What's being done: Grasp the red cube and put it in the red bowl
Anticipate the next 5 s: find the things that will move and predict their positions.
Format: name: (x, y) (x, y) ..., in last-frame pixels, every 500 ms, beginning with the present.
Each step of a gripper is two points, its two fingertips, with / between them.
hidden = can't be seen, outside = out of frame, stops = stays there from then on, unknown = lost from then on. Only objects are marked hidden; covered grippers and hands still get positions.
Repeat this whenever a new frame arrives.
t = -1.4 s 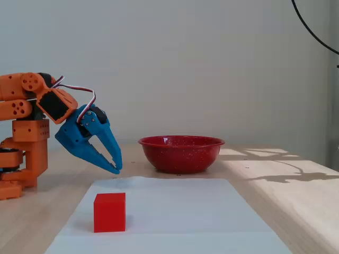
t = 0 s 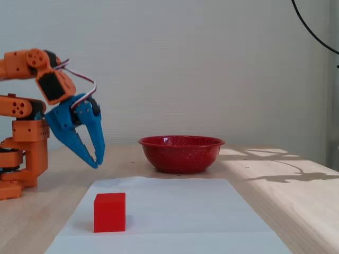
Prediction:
blue gripper: (96, 168)/(100, 164) (98, 157)/(104, 153) (100, 146)/(108, 143) (102, 134)/(112, 133) (93, 149)/(140, 149) (82, 178)/(160, 167) (81, 201)/(172, 180) (77, 215)/(171, 191) (78, 223)/(168, 200) (79, 224)/(151, 213) (80, 225)/(126, 223)

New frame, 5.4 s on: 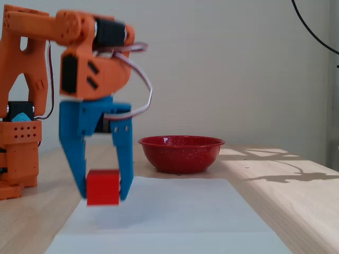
red cube: (103, 187) (140, 130) (169, 94) hidden hidden hidden hidden hidden hidden hidden hidden
blue gripper: (85, 198)/(123, 199) (124, 141)/(158, 142) (158, 105)/(183, 99) (160, 112)/(184, 104) (161, 119)/(185, 108) (163, 126)/(186, 113) (146, 105)/(155, 99) (139, 110)/(143, 107) (141, 132)/(143, 128) (139, 152)/(141, 148) (129, 162)/(131, 158)

